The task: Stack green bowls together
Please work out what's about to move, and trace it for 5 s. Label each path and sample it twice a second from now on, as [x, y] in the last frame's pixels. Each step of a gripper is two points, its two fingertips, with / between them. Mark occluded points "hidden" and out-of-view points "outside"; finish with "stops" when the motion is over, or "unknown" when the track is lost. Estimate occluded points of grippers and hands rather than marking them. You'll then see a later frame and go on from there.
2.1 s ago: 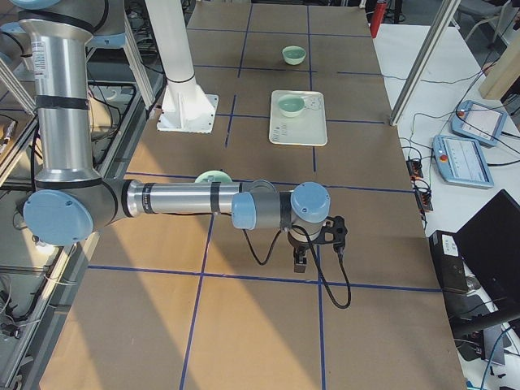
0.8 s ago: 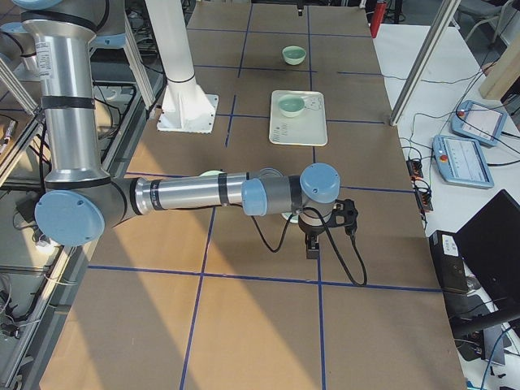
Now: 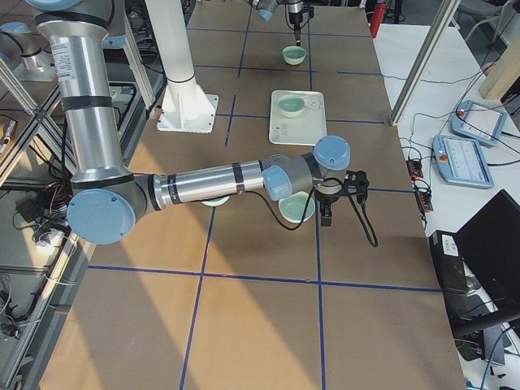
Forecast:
light green bowl: [294, 55] [293, 54] [291, 53] [293, 53] [299, 52] [304, 52] [308, 54] [307, 61] [306, 68] [301, 78] [296, 87]
light green bowl: [297, 206] [297, 206] [297, 206] [297, 206] [297, 206] [297, 206] [296, 206] [296, 205] [297, 203] [303, 189] [309, 174]
right gripper (near arm): [326, 226]/[326, 220] [326, 213]/[326, 208] [326, 200]/[326, 195] [322, 199]/[322, 194] [315, 212]/[315, 206] [307, 224]/[307, 218] [301, 231]/[301, 225] [298, 229]/[298, 225] [296, 225]/[296, 222] [302, 210]/[302, 207] [309, 195]/[309, 192]
left gripper (far arm): [298, 46]/[298, 43] [295, 47]/[295, 44] [292, 48]/[292, 46] [292, 49]/[292, 46] [297, 48]/[297, 46] [302, 48]/[302, 46] [304, 50]/[304, 48] [303, 57]/[303, 54] [302, 64]/[302, 61] [297, 73]/[297, 71] [292, 83]/[292, 80]

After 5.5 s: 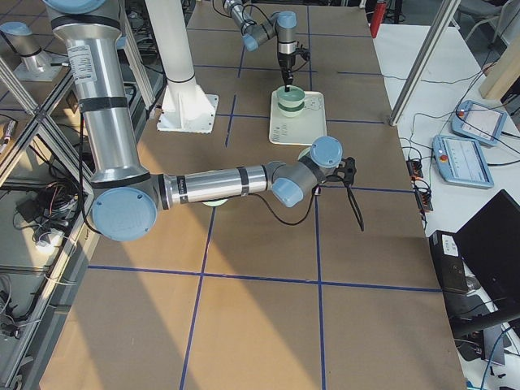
light green bowl: [314, 161] hidden hidden hidden [297, 93] [295, 95] [293, 98] stops
right gripper (near arm): [315, 180]/[315, 178] [317, 170]/[317, 168] [319, 154]/[319, 152] [318, 127]/[318, 125] [303, 112]/[303, 110] [295, 106]/[295, 104] [293, 108]/[293, 106] [295, 111]/[295, 108] [299, 114]/[299, 111] [305, 126]/[305, 122] [315, 160]/[318, 157]
left gripper (far arm): [288, 92]/[287, 89] [292, 91]/[291, 88] [298, 87]/[296, 84] [305, 77]/[304, 74] [308, 65]/[307, 62] [309, 59]/[309, 56] [309, 59]/[308, 56] [309, 58]/[308, 55] [310, 56]/[309, 53] [310, 51]/[310, 48] [310, 37]/[310, 33]

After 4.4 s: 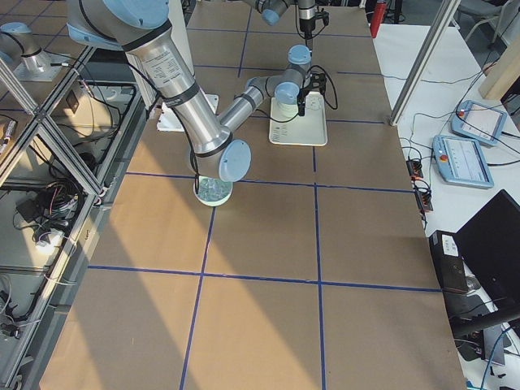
right gripper (near arm): [301, 116]/[301, 112] [312, 150]/[314, 147] [317, 187]/[320, 183] [310, 229]/[312, 224] [303, 270]/[305, 265] [300, 281]/[302, 276] [299, 284]/[300, 278] [297, 284]/[297, 279] [294, 282]/[294, 276] [291, 279]/[291, 274] [288, 277]/[288, 271]
left gripper (far arm): [310, 55]/[310, 52] [310, 41]/[310, 38] [310, 31]/[310, 28] outside outside outside outside outside outside outside outside

